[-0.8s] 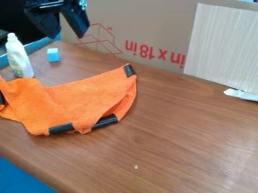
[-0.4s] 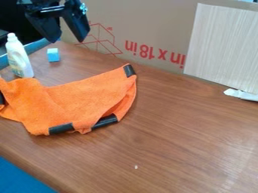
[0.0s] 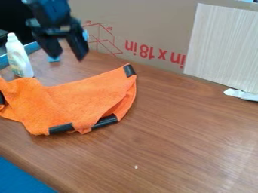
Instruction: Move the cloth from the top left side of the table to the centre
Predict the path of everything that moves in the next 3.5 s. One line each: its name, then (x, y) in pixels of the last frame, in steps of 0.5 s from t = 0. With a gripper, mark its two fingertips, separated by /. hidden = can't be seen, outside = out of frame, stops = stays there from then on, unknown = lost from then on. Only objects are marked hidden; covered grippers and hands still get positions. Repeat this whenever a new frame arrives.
orange cloth with black tape: (68, 102) (68, 102) (68, 102) (68, 102) (80, 110) (103, 112) (127, 114) (145, 116)
black robot gripper: (55, 58)/(81, 60) (56, 72)/(77, 81) (57, 88)/(76, 99) (59, 96)/(77, 108) (72, 104)/(91, 118) (95, 105)/(114, 119) (118, 106)/(138, 121) (137, 107)/(157, 122)

